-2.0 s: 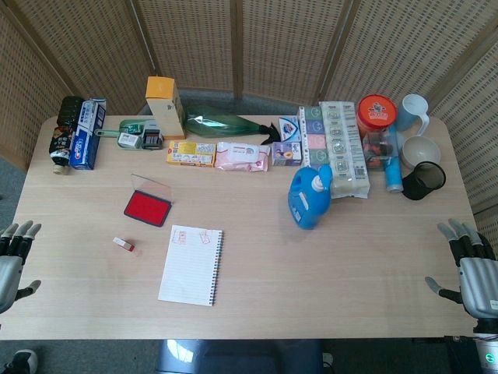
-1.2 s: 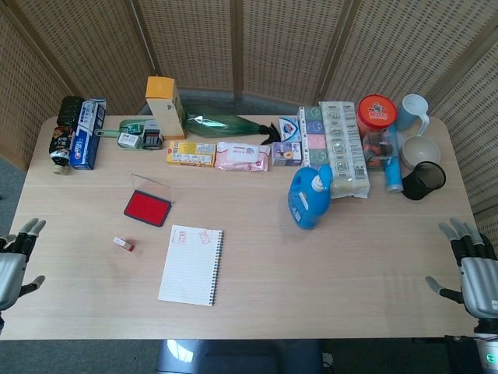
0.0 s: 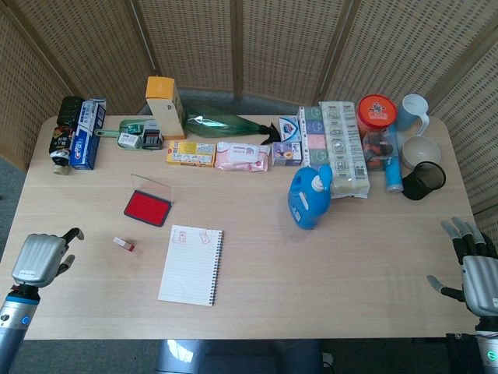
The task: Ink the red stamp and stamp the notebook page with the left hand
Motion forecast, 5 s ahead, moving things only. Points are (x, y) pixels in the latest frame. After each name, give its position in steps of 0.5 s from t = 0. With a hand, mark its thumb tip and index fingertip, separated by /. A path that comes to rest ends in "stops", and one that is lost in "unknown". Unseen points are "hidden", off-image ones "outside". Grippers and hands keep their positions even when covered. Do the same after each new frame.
small red and white stamp: (124, 244) (124, 244) (124, 244) (124, 244) (124, 244) (124, 244) (125, 244) (125, 241) (126, 232) (130, 219) (137, 214)
left robot hand: (73, 256)/(82, 237) (87, 249)/(96, 236) (103, 247)/(109, 235) (108, 246)/(115, 235) (113, 246)/(120, 235) (117, 246)/(123, 235) (119, 246)/(124, 236) (120, 244)/(123, 234) (120, 235)/(124, 225) (124, 221)/(131, 212) (132, 216)/(140, 207)

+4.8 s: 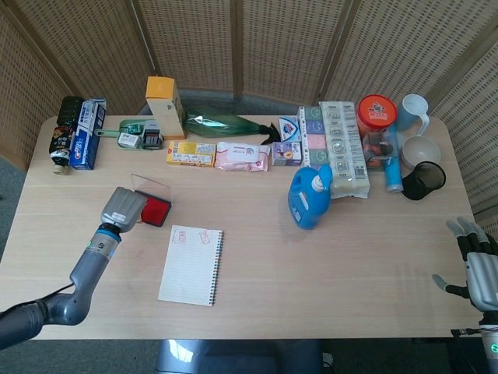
small red and white stamp: (136, 215) (139, 213) (141, 211) (141, 212) (147, 211) (169, 236) (192, 280) hidden hidden hidden hidden
left robot hand: (131, 217)/(138, 208) (134, 215)/(142, 205) (136, 214)/(144, 205) (136, 214)/(143, 206) (142, 213)/(151, 204) (164, 238)/(175, 230) (188, 281)/(201, 275) (192, 292)/(204, 286) (196, 292)/(208, 286) stops

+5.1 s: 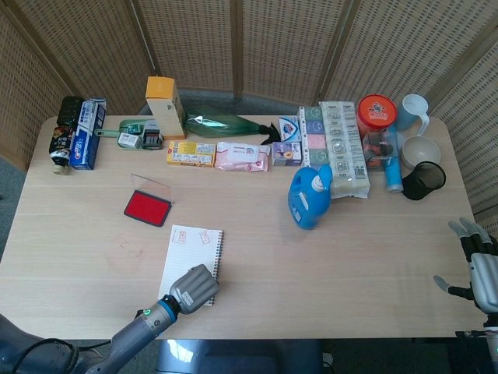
small red and white stamp: hidden hidden hidden hidden hidden (128, 245) (118, 245) (122, 244) (130, 246) (138, 244) (139, 242)
left robot hand: (198, 293)/(210, 287) (198, 293)/(210, 287) (198, 293)/(210, 288) (195, 292)/(207, 287) (180, 275)/(192, 268) (132, 252)/(142, 243) (113, 246)/(122, 237) (117, 246)/(126, 237) (125, 248)/(134, 238) (131, 248)/(139, 237) (128, 246)/(141, 232)

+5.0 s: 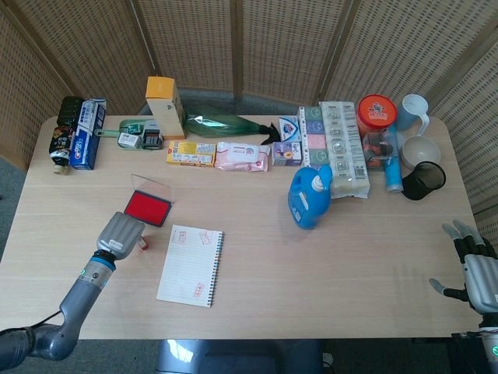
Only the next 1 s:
left robot hand: (128, 246)/(141, 232) (104, 248)/(117, 233) (71, 260)/(81, 220)

